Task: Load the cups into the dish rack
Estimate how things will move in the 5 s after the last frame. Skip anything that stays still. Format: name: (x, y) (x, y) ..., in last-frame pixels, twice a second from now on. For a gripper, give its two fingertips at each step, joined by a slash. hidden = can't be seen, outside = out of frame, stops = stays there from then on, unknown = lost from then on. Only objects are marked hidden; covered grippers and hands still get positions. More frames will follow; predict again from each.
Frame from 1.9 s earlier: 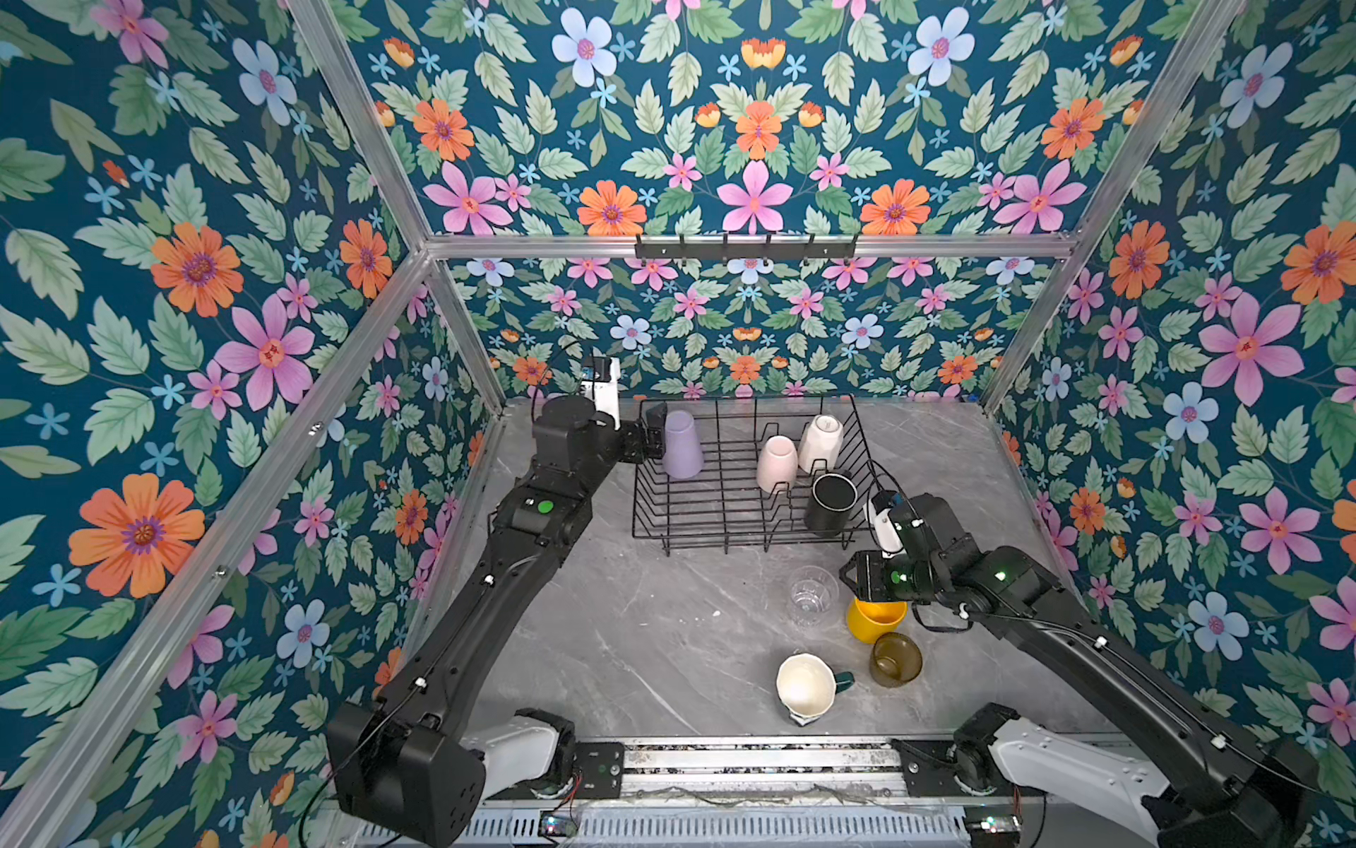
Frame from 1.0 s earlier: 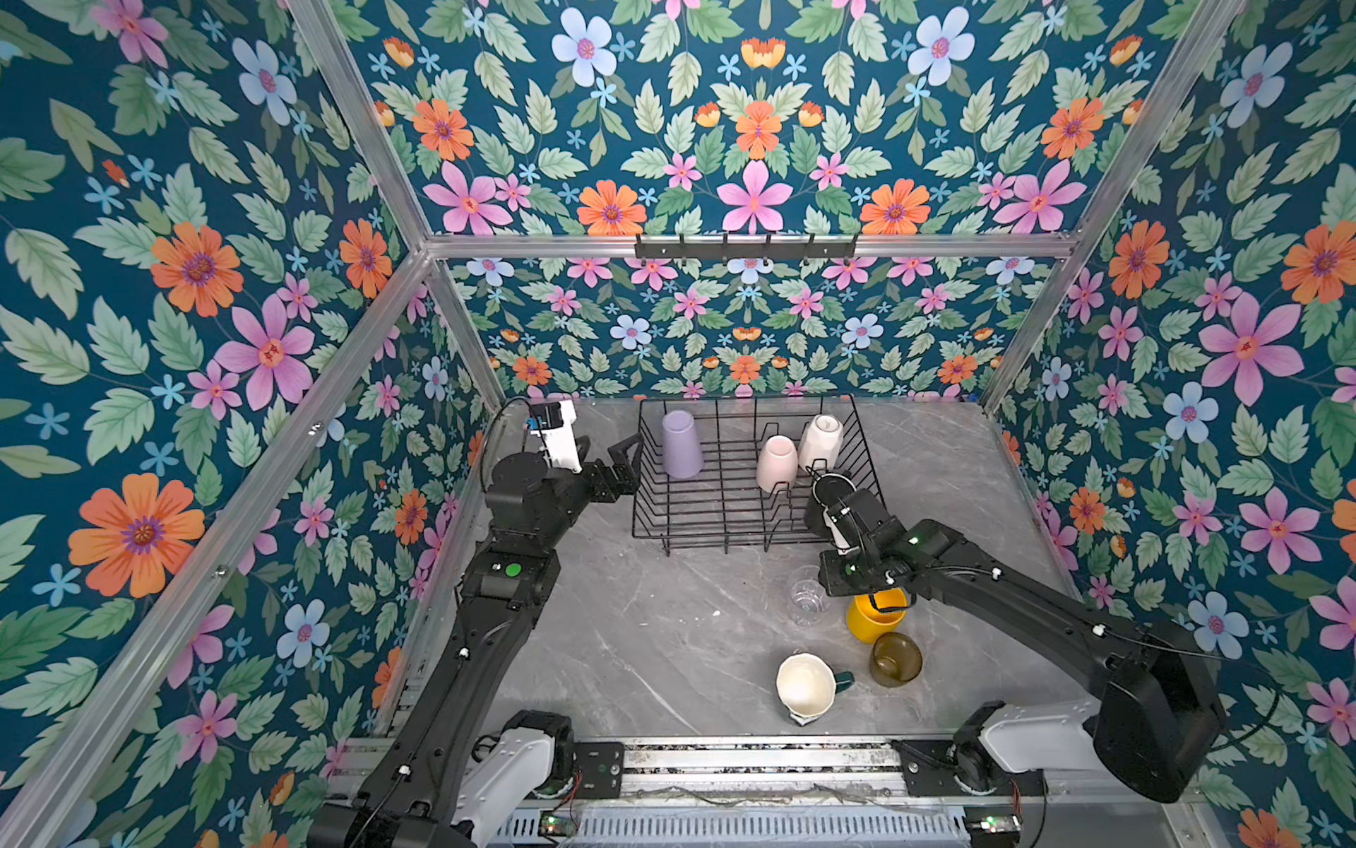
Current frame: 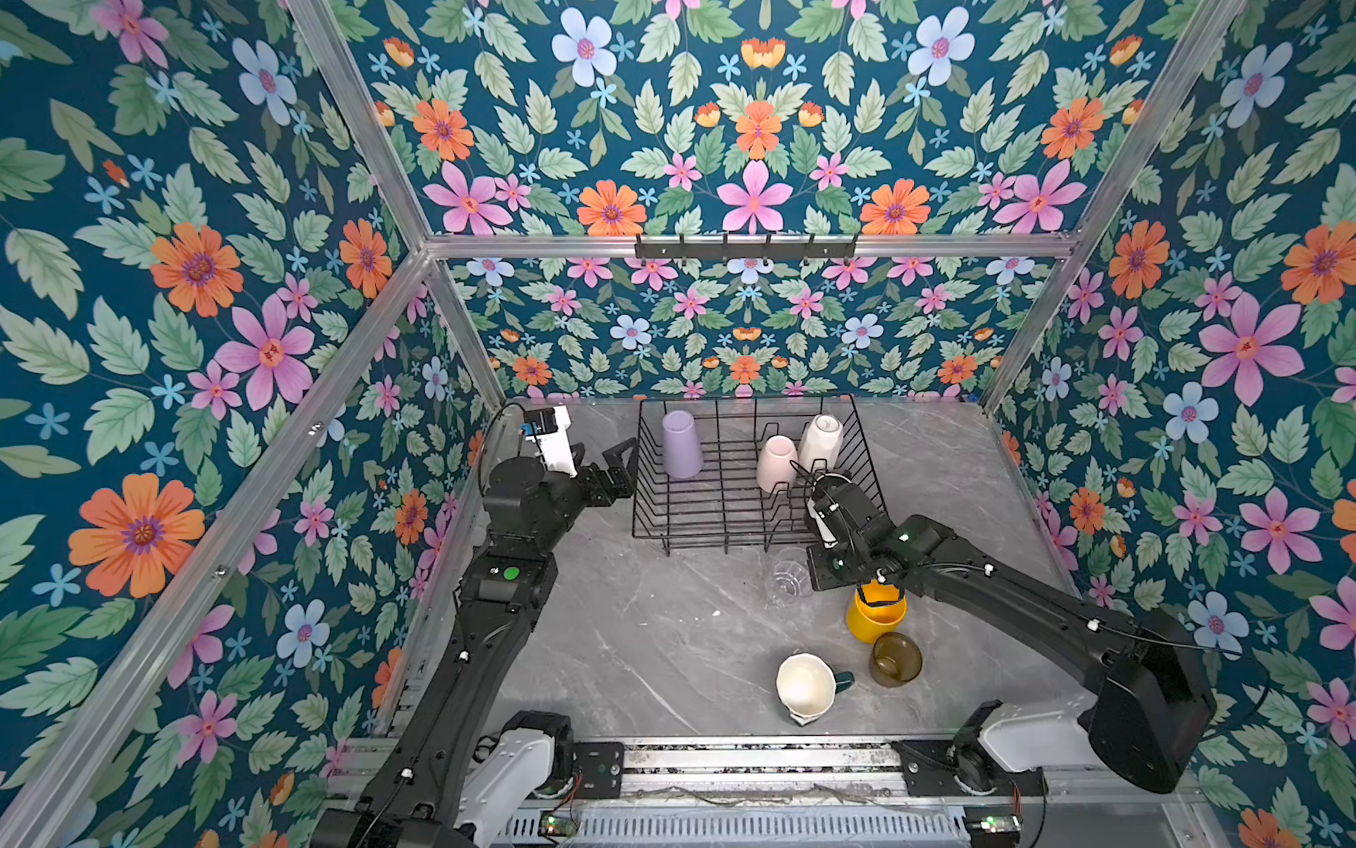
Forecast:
clear glass cup: (788, 577) (766, 562) (743, 528) (720, 498) (697, 494) (674, 490) (661, 488) (661, 485) (663, 469) hidden hidden
robot's left gripper: (586, 446)/(636, 442) (604, 447)/(649, 451) (660, 455)/(679, 487) (671, 464)/(680, 503) (674, 472)/(680, 511) (674, 474)/(680, 513) (674, 475)/(678, 510) (674, 474)/(676, 503) (669, 449)/(679, 482) (663, 421)/(692, 435) (699, 417)/(737, 430)
robot's right gripper: (814, 569)/(816, 569) (795, 557)/(797, 556) (787, 517)/(788, 517) (754, 496)/(754, 496) (726, 492)/(726, 492) (703, 486)/(703, 487) (689, 488)/(689, 489) (689, 486)/(689, 486) (706, 481)/(714, 489) (787, 496)/(820, 502) (813, 509)/(852, 515)

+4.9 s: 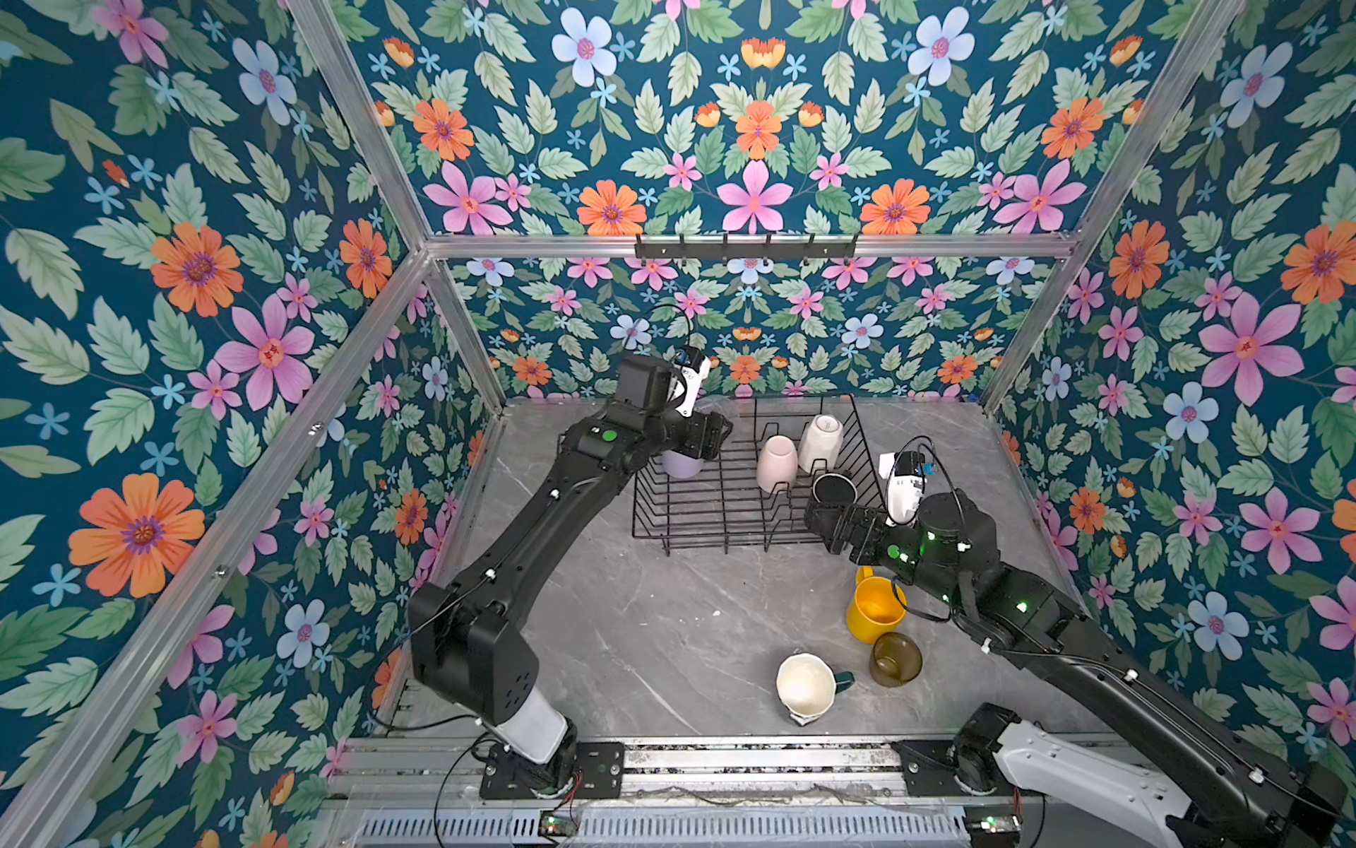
robot's left gripper: (695, 416)/(733, 429) (709, 431)/(745, 446) (709, 445)/(742, 461) (710, 456)/(741, 471) (709, 454)/(741, 469) (704, 447)/(746, 466) (704, 436)/(749, 453) (649, 409)/(704, 417) (574, 427)/(630, 419) stops
robot's right gripper: (809, 507)/(848, 513) (835, 521)/(873, 529) (842, 527)/(879, 536) (845, 529)/(883, 538) (843, 528)/(881, 537) (843, 527)/(881, 537) (845, 527)/(885, 537) (834, 553)/(871, 555) (816, 619)/(843, 611) (815, 659)/(837, 649) (808, 667)/(823, 658)

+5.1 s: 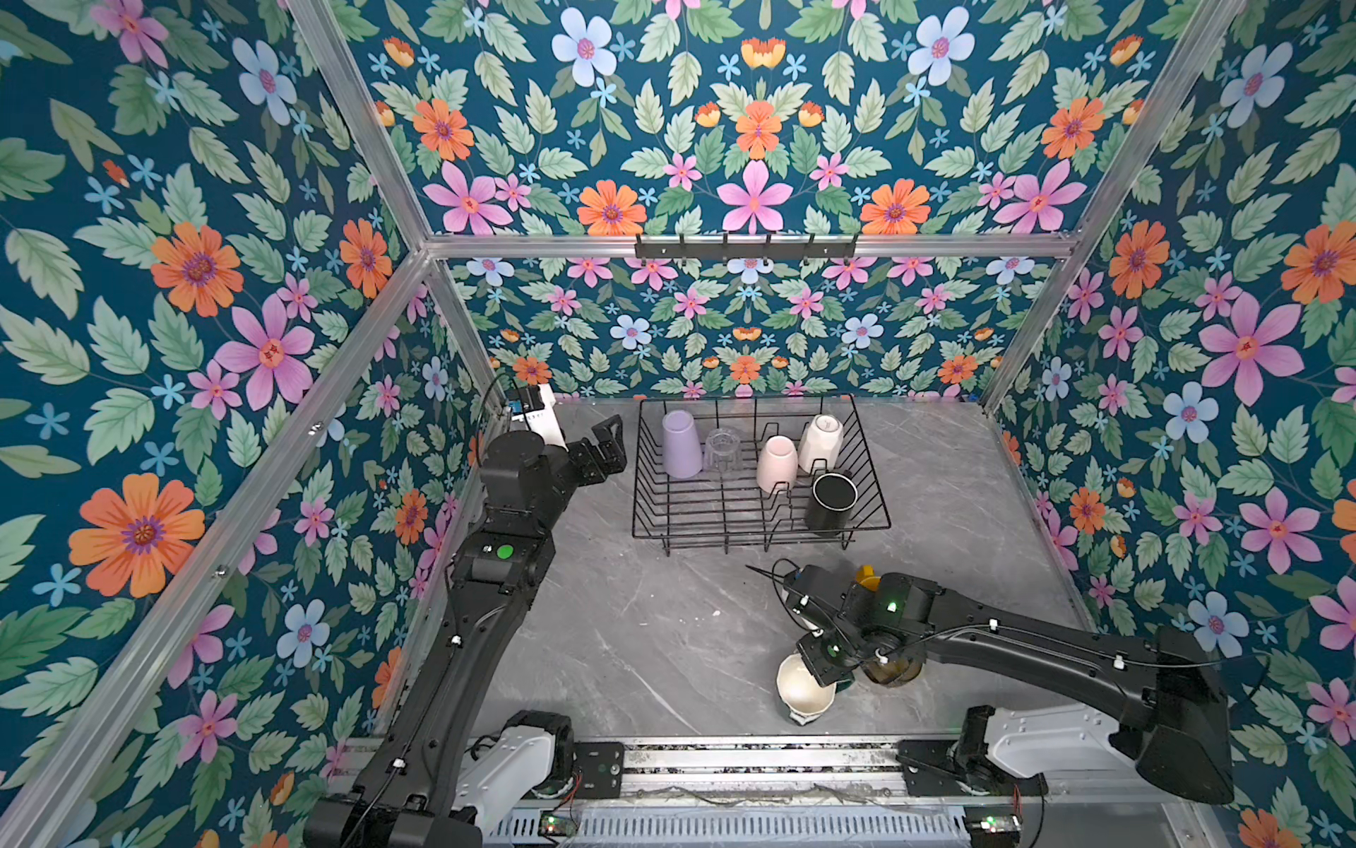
green mug with cream interior: (807, 687) (795, 651) (782, 614) (781, 547) (752, 494) (723, 492) (707, 491) (693, 490) (676, 490) stops
robot's left gripper: (565, 431)/(620, 420) (557, 434)/(612, 422) (557, 443)/(611, 432) (640, 441)/(671, 465) (672, 459)/(678, 499) (675, 464)/(673, 508) stops
robot's right gripper: (808, 667)/(820, 659) (806, 659)/(810, 657) (800, 616)/(802, 615) (814, 538)/(815, 539) (783, 490)/(784, 491) (752, 484)/(752, 485) (740, 484)/(740, 484) (723, 481)/(723, 482) (704, 482)/(704, 482) stops

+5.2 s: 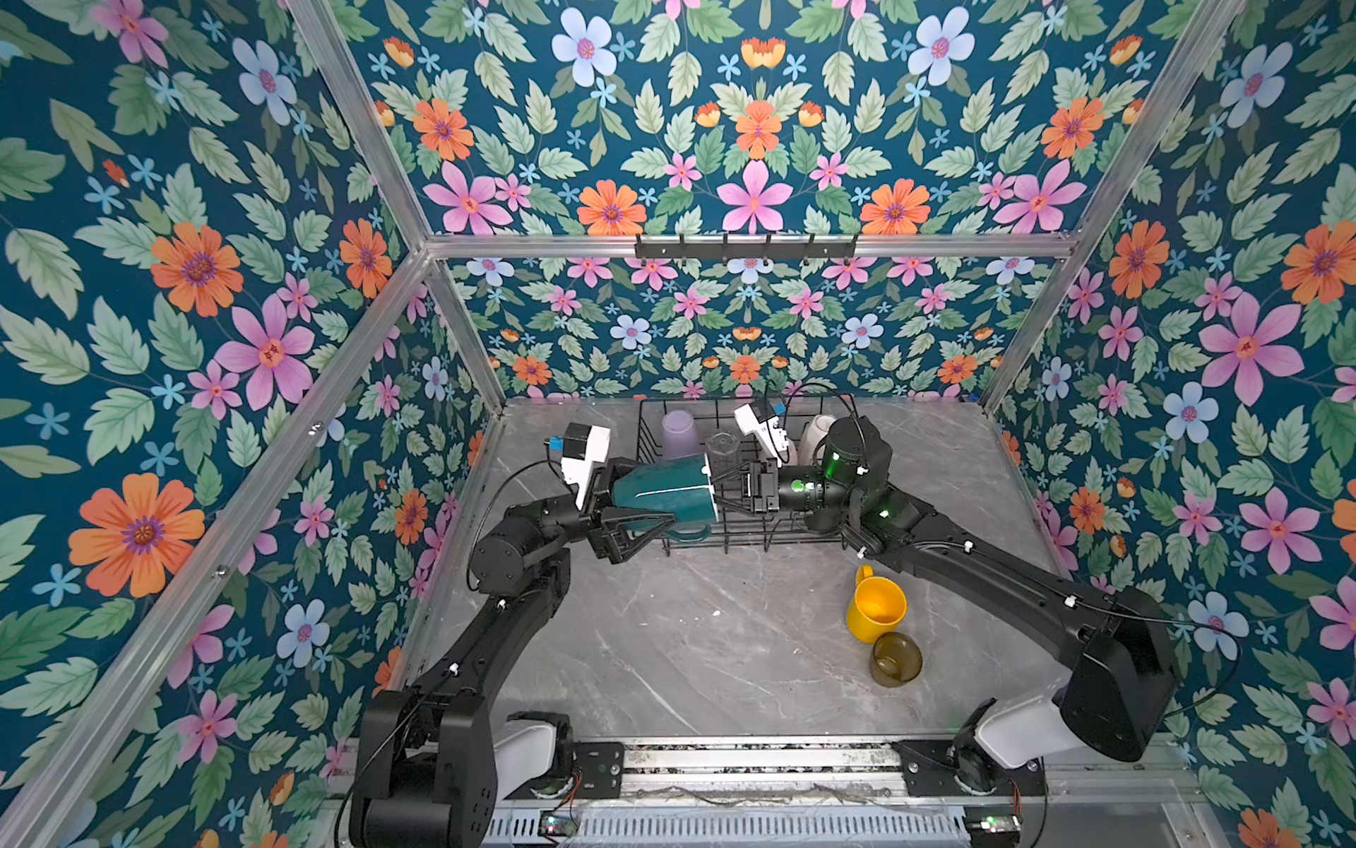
green mug with cream interior: (667, 492) (670, 492) (672, 460) (664, 449) (665, 456) (672, 475) (678, 487) stops
robot's left gripper: (677, 475)/(674, 515) (679, 476)/(675, 514) (672, 445)/(680, 477) (642, 433)/(674, 444) (666, 448)/(705, 462) (671, 459)/(708, 479) (672, 474)/(707, 495) (672, 487)/(705, 507) (672, 490)/(705, 509) (668, 486)/(707, 509) (666, 477)/(709, 501)
robot's right gripper: (696, 487)/(697, 487) (700, 485)/(701, 487) (759, 487)/(776, 491) (823, 508)/(861, 514) (827, 519)/(868, 523) (838, 524)/(880, 529) stops

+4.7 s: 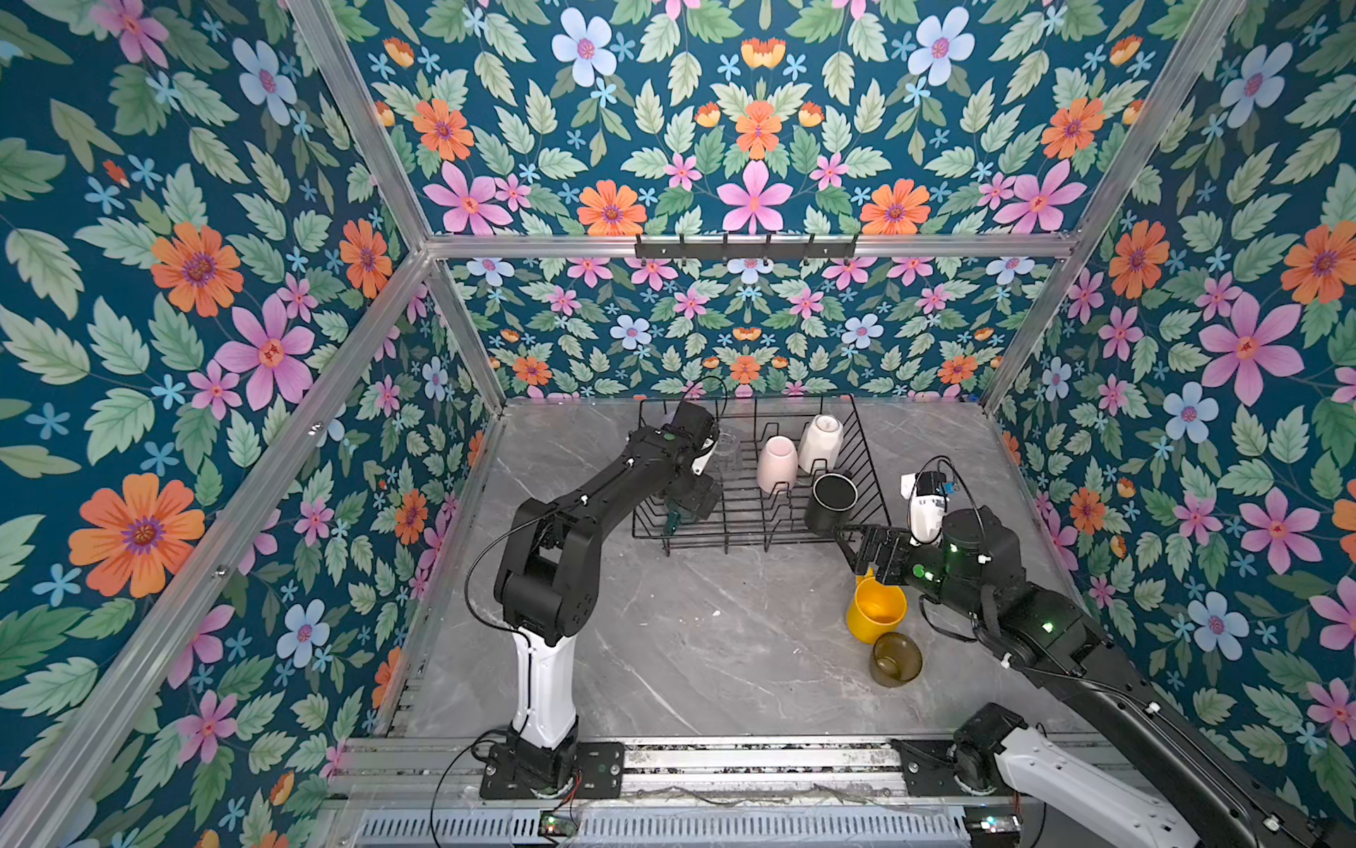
yellow mug: (875, 608) (875, 608) (875, 608) (875, 608) (875, 608) (875, 608) (875, 608) (873, 608) (847, 581) (823, 546) (786, 498)
robot's left gripper: (667, 484)/(709, 507) (666, 475)/(708, 498) (663, 468)/(704, 490) (660, 450)/(705, 472) (610, 404)/(670, 417) (569, 417)/(631, 422) (562, 420)/(624, 423) (560, 421)/(622, 424) (561, 424)/(623, 427) (637, 439)/(682, 464) (682, 463)/(704, 501)
robot's right gripper: (833, 530)/(875, 534) (833, 530)/(875, 534) (834, 530)/(876, 534) (841, 531)/(885, 538) (869, 584)/(907, 592) (852, 596)/(879, 601) (841, 604)/(856, 604) (850, 603)/(852, 603) (835, 581)/(838, 581) (822, 543)/(823, 543) (801, 502)/(801, 502)

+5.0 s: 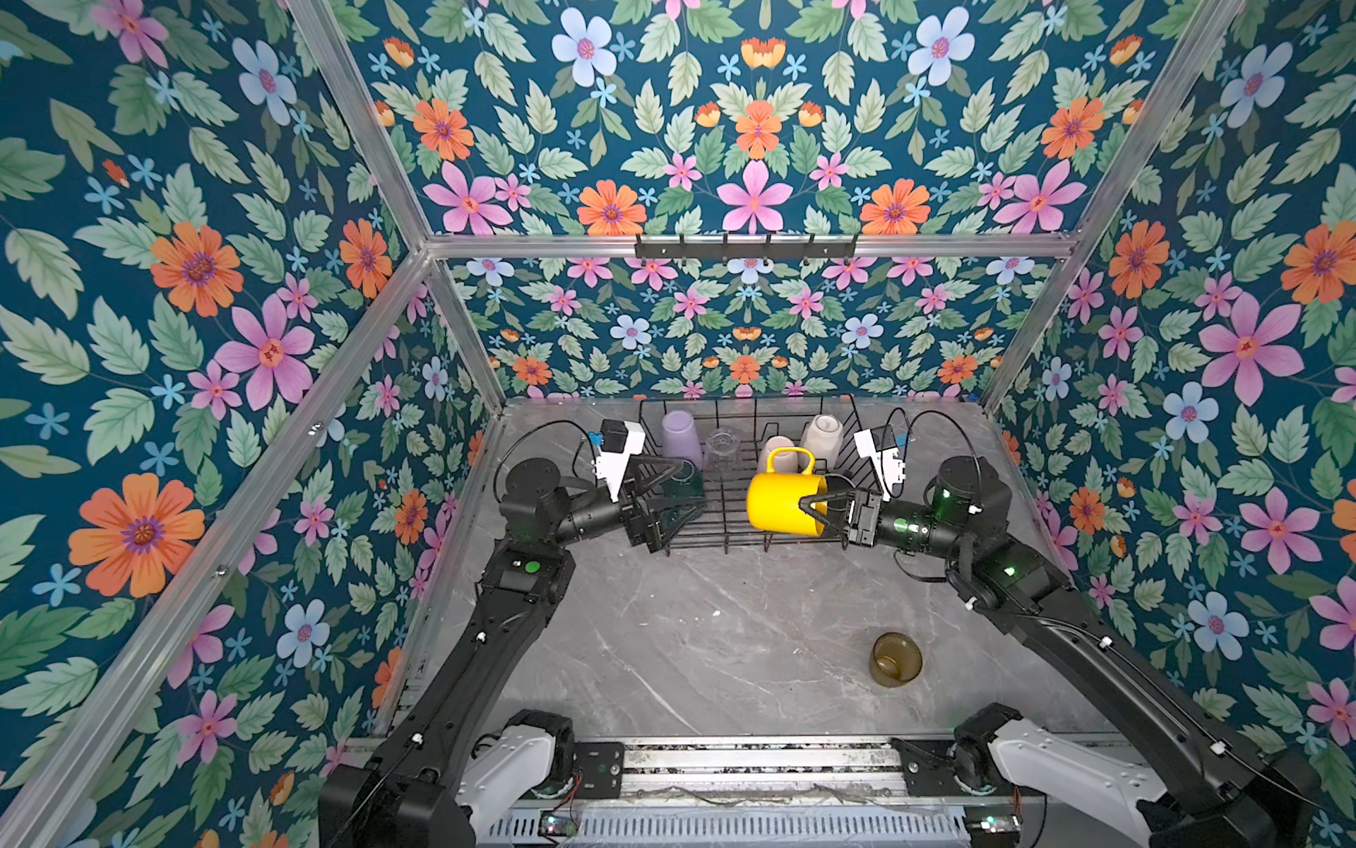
yellow mug: (786, 498) (751, 495) (725, 498) (701, 502) (695, 504) (691, 503) (692, 504) (697, 457) (708, 454) (713, 458) (723, 469)
robot's left gripper: (682, 463)/(704, 501) (695, 473)/(708, 514) (702, 479)/(710, 523) (707, 486)/(710, 533) (710, 488)/(705, 532) (711, 488)/(701, 526) (712, 489)/(701, 527) (700, 440)/(718, 467) (688, 453)/(727, 469) (701, 453)/(741, 471) (714, 465)/(752, 487)
robot's right gripper: (801, 502)/(801, 502) (768, 505)/(769, 504) (750, 501)/(750, 500) (728, 514)/(728, 513) (724, 515)/(724, 513) (722, 515)/(722, 513) (736, 512)/(736, 491) (803, 497)/(833, 489) (827, 506)/(863, 512) (826, 518)/(862, 521) (830, 524)/(867, 527)

